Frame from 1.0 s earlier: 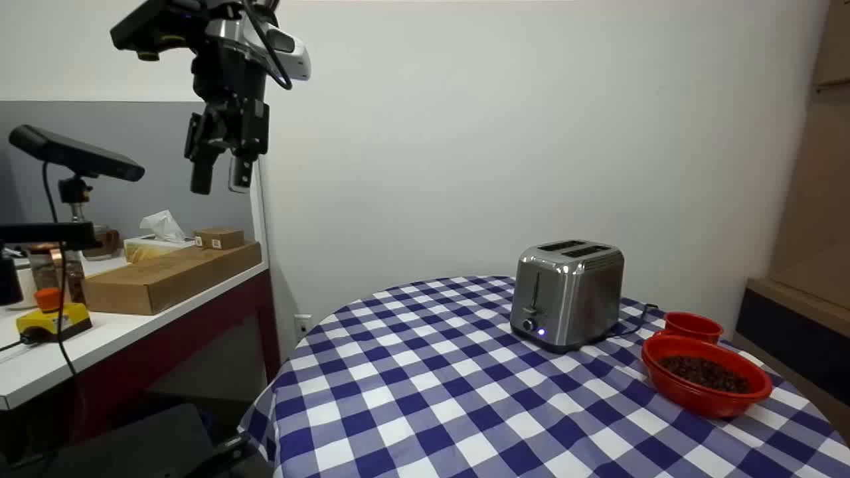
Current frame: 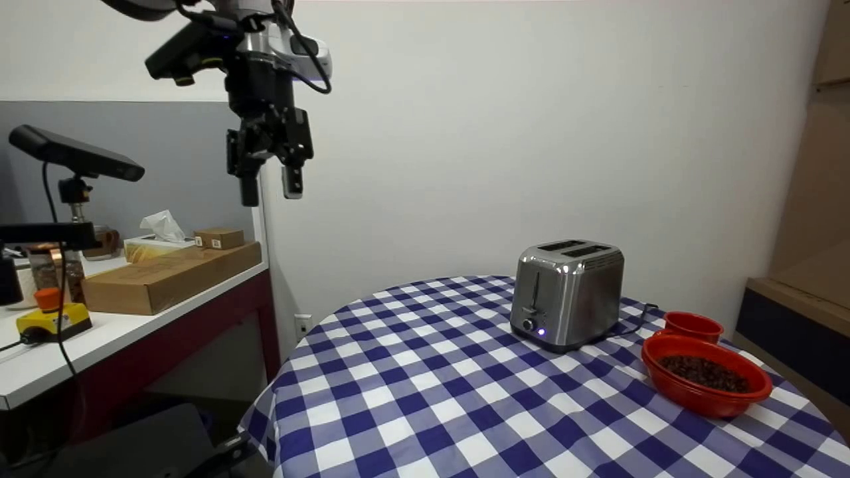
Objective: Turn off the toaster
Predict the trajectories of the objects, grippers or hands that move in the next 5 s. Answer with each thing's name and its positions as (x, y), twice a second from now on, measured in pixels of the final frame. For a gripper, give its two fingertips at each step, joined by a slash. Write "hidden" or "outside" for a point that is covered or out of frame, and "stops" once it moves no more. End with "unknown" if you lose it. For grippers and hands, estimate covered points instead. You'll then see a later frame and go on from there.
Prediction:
gripper: (294, 199)/(254, 207) (391, 232)/(351, 234) (476, 273)/(434, 265) (532, 304)/(488, 297) (546, 312)/(504, 305) (564, 308)/(521, 302) (572, 336)/(528, 327) (583, 350)/(539, 339) (577, 349)/(535, 337) (575, 348)/(534, 336) (582, 349)/(540, 338)

